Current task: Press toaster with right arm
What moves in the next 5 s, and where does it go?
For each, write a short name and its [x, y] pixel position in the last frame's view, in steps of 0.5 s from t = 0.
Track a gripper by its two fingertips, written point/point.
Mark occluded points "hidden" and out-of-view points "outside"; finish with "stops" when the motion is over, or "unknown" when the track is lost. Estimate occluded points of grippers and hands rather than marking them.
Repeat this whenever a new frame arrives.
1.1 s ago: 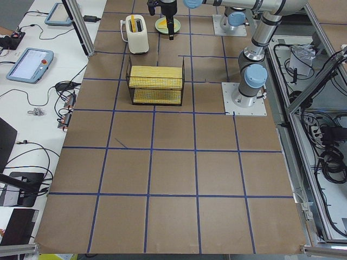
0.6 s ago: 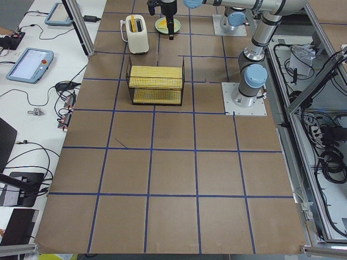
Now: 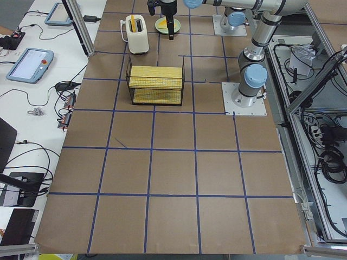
left gripper: outside outside outside [137, 9]/[137, 8] [136, 11]/[136, 10] [135, 13]/[135, 11] [134, 14]/[134, 13] [134, 16]/[134, 15] [134, 18]/[134, 17] stops

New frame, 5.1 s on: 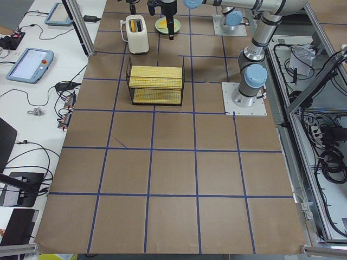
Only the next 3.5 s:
left gripper: [134, 19]/[134, 18] [132, 11]/[132, 10] outside outside outside outside outside outside

